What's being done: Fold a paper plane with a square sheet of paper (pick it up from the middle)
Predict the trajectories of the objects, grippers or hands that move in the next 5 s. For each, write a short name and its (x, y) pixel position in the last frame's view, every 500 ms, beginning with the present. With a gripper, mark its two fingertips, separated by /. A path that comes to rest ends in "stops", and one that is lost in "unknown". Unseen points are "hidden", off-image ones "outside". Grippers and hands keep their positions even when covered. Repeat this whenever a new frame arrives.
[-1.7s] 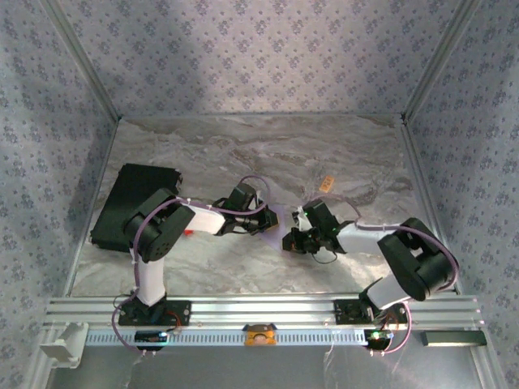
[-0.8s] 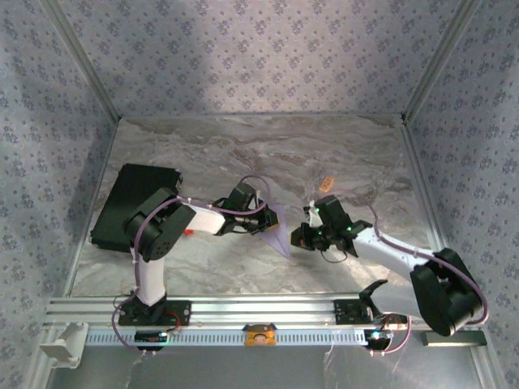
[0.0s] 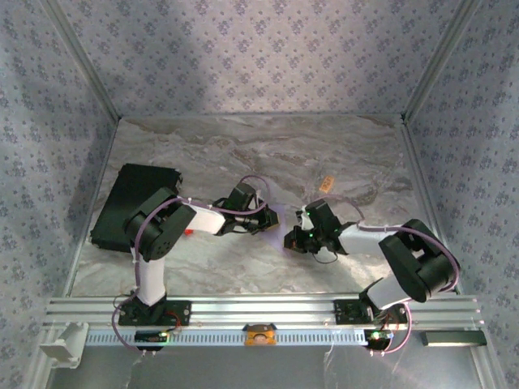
robot's left gripper: (277, 223)/(278, 222) (276, 223)/(277, 223) (279, 236)/(279, 236) (281, 237)/(281, 237) (279, 234)/(279, 233) (271, 223)/(271, 223) (276, 224)/(278, 224) (275, 221)/(276, 220) (266, 208)/(267, 208) (259, 202)/(260, 201) (255, 194)/(257, 193)

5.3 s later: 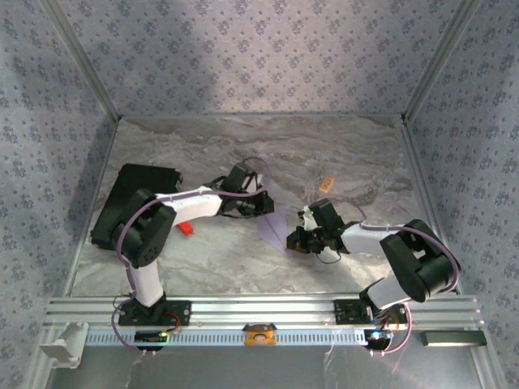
purple folded paper: (274, 227) (276, 228) (277, 229) (277, 229) (277, 228) (277, 227) (277, 227) (281, 223) (283, 222) (285, 221) (292, 215)
robot's left gripper: (272, 210)/(273, 210) (275, 221)/(277, 220) (276, 221)/(277, 220) (276, 221)/(277, 220) (276, 221)/(277, 220) (276, 220)/(277, 220) (276, 220)/(278, 219) (274, 216)/(279, 213) (270, 210)/(278, 207) (267, 210)/(275, 206) (258, 210)/(266, 206)
robot's right gripper: (286, 246)/(287, 246) (290, 247)/(293, 248) (294, 251)/(302, 256) (293, 256)/(300, 261) (290, 248)/(296, 253) (288, 240)/(294, 245) (290, 243)/(292, 244) (294, 241)/(294, 241) (298, 242)/(298, 242) (299, 240)/(299, 240) (301, 233)/(301, 233)

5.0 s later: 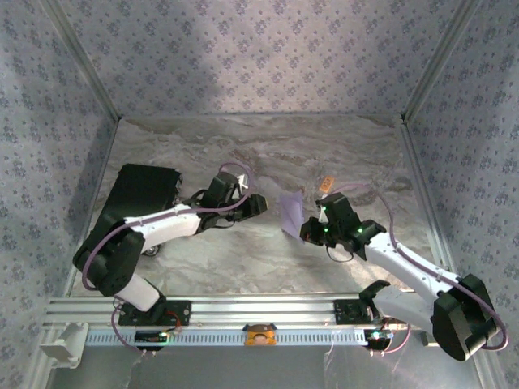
purple folded paper: (292, 215) (304, 214) (307, 211) (302, 203) (285, 219) (277, 226) (278, 229) stops
robot's left gripper: (258, 210)/(266, 206) (256, 209)/(265, 205) (251, 205)/(260, 200) (222, 197)/(233, 190) (195, 201)/(209, 190) (198, 205)/(211, 194) (209, 207)/(219, 198) (219, 210)/(227, 203) (231, 214)/(236, 210) (275, 209)/(275, 208) (277, 214)/(277, 214)
robot's right gripper: (301, 233)/(301, 233) (311, 233)/(311, 233) (313, 232)/(313, 232) (312, 224)/(312, 223) (296, 240)/(296, 239) (271, 245)/(283, 239) (280, 239)/(282, 239) (278, 240)/(279, 240) (278, 231)/(279, 233) (306, 230)/(308, 232) (303, 236)/(307, 240)

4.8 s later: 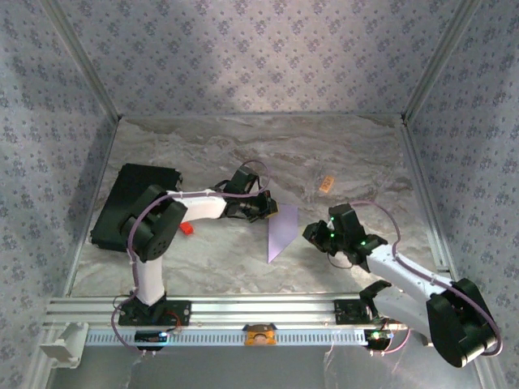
robot's left gripper: (277, 212)/(277, 212) (272, 223)/(272, 223) (272, 226)/(272, 226) (272, 226)/(272, 226) (272, 226)/(272, 226) (272, 226)/(272, 226) (272, 226)/(272, 226) (272, 226)/(272, 226) (265, 214)/(274, 210) (260, 224)/(271, 224) (271, 237)/(282, 244)
robot's right gripper: (304, 234)/(308, 237) (299, 236)/(305, 240) (292, 236)/(299, 241) (290, 233)/(297, 239) (287, 228)/(293, 233) (287, 226)/(292, 230) (284, 223)/(289, 227) (285, 226)/(288, 228) (290, 224)/(290, 224) (293, 220)/(294, 221) (295, 220)/(295, 220)

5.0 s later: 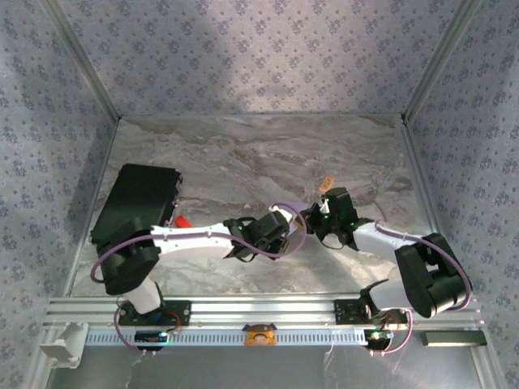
robot's right gripper: (295, 220)/(295, 220) (295, 220)/(295, 220) (295, 220)/(295, 220) (295, 220)/(295, 220) (295, 220)/(295, 220) (295, 219)/(295, 220) (295, 219)/(295, 220) (295, 219)/(295, 220) (295, 219)/(295, 220) (295, 219)/(295, 220) (308, 211)/(314, 221)

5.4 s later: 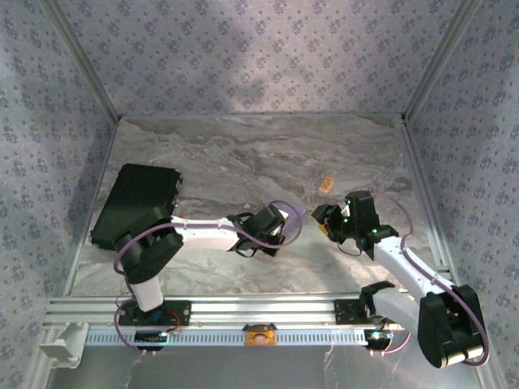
robot's right gripper: (313, 215)/(320, 225) (312, 218)/(318, 227) (297, 222)/(302, 226) (287, 219)/(289, 221) (282, 218)/(283, 219) stops

